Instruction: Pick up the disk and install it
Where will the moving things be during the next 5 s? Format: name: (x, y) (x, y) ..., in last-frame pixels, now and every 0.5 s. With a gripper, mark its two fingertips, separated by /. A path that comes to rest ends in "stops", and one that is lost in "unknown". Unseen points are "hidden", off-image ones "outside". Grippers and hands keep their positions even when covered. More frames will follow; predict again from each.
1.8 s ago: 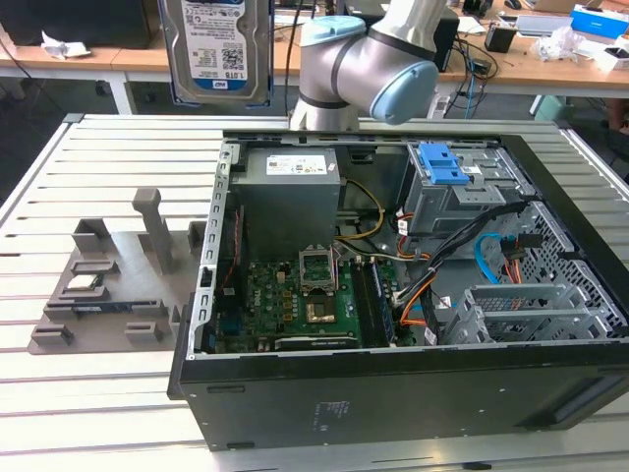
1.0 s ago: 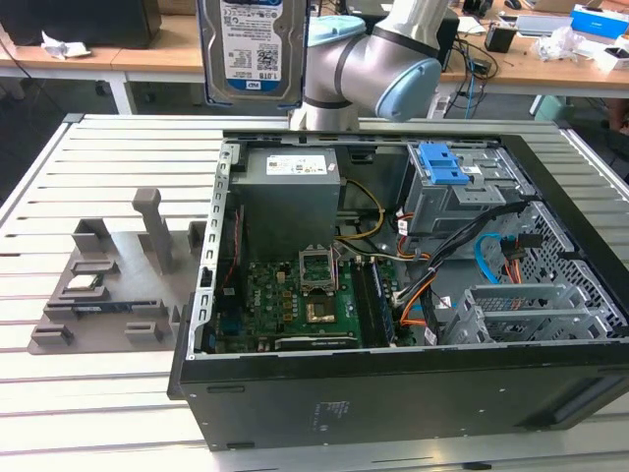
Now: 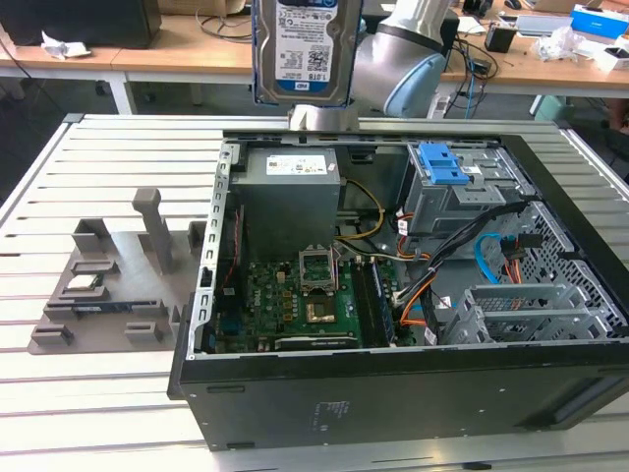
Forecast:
hard disk in blue caddy: (306, 32) (336, 34) (360, 35) (381, 35) (398, 36) (414, 36) (430, 37) (447, 37) (455, 40) (458, 44) (462, 50)
gripper: outside/(301, 8) (331, 1)/(334, 9) (354, 2)/(357, 10) (375, 3)/(379, 11) (394, 4)/(400, 12) (422, 5)/(429, 13) (450, 6)/(458, 15) (450, 6)/(458, 15) (451, 7)/(459, 16) (455, 12)/(463, 20) (458, 15)/(467, 25)

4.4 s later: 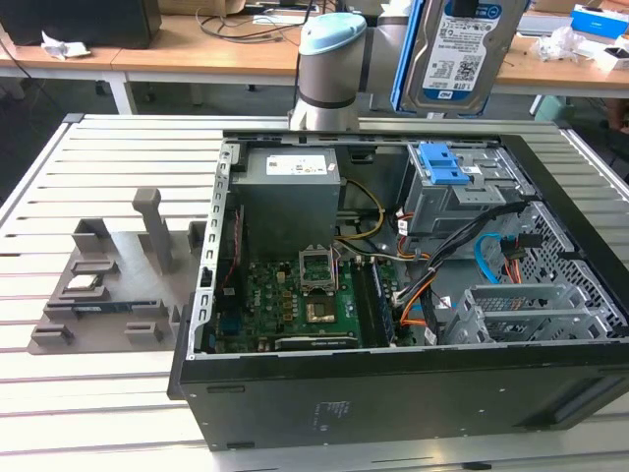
hard disk in blue caddy: (457, 43) (461, 49) (465, 53) (468, 57) (471, 61) (473, 64) (476, 68) (479, 71) (482, 75) (485, 79) (487, 84)
gripper: (454, 11)/(463, 20) (458, 15)/(466, 24) (461, 19)/(470, 28) (463, 22)/(473, 31) (466, 25)/(475, 35) (468, 28)/(477, 38) (470, 32)/(480, 42) (472, 34)/(482, 45) (475, 38)/(485, 49) (477, 41)/(488, 53) (480, 45)/(491, 57)

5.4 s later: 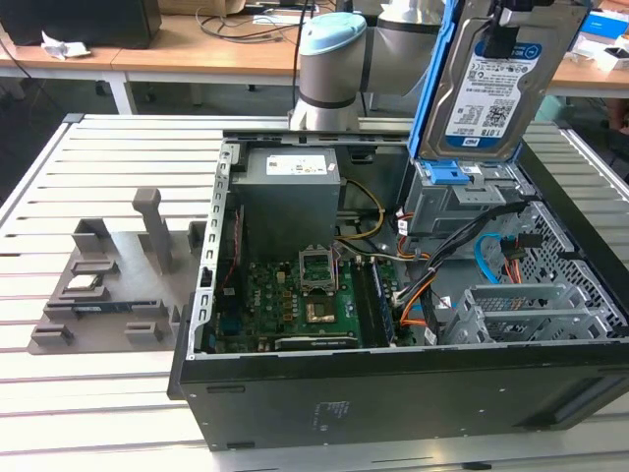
hard disk in blue caddy: (489, 88) (495, 97) (501, 104) (506, 110) (511, 116) (516, 123) (522, 132) (529, 141) (535, 151) (542, 159) (547, 165)
gripper: (483, 49)/(495, 61) (489, 56)/(501, 69) (493, 62)/(506, 75) (499, 68)/(512, 82) (503, 74)/(517, 88) (509, 81)/(523, 96) (514, 87)/(529, 103) (521, 96)/(536, 112) (526, 103)/(543, 120) (533, 111)/(550, 130) (538, 117)/(556, 136)

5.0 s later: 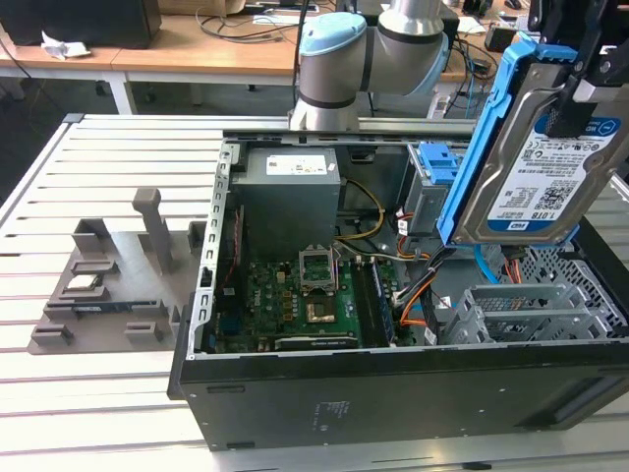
hard disk in blue caddy: (547, 165) (549, 173) (550, 181) (552, 188) (553, 195) (555, 201) (560, 203) (563, 207) (561, 212) (560, 215) (559, 218)
gripper: (538, 117)/(556, 136) (542, 122)/(560, 142) (540, 131)/(558, 151) (535, 142)/(553, 163) (540, 147)/(558, 168) (549, 151)/(567, 172) (553, 153)/(572, 174) (554, 156)/(573, 177) (553, 163)/(571, 184) (552, 166)/(570, 187) (551, 171)/(569, 191)

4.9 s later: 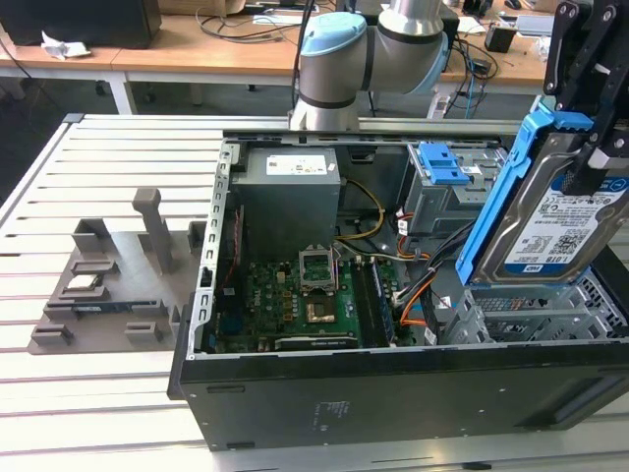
hard disk in blue caddy: (559, 217) (557, 223) (557, 229) (559, 235) (561, 241) (563, 243) stops
gripper: (552, 169)/(570, 190) (551, 176)/(568, 196) (552, 183)/(569, 204) (553, 190)/(570, 211) (556, 195)/(573, 216) (558, 199)/(576, 219) (558, 199)/(575, 219) (559, 198)/(575, 217) (559, 198)/(576, 217) (559, 198)/(575, 218) (562, 201)/(578, 222)

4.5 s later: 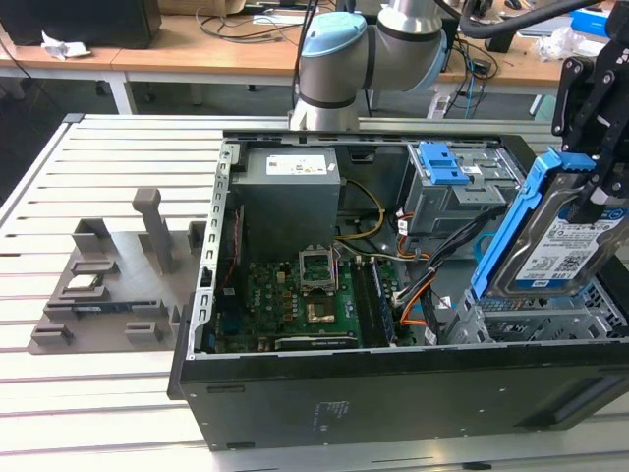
hard disk in blue caddy: (564, 241) (566, 243) (567, 245) (564, 249) (561, 252) (558, 256) (555, 260) (547, 273) (534, 291) (522, 310) (509, 328)
gripper: (559, 198)/(575, 218) (562, 201)/(578, 222) (562, 202)/(578, 223) (562, 203)/(578, 224) (563, 204)/(579, 225) (559, 210)/(575, 232) (553, 219)/(568, 240) (545, 231)/(559, 252) (538, 242)/(551, 263) (543, 257)/(544, 257) (546, 249)/(546, 250)

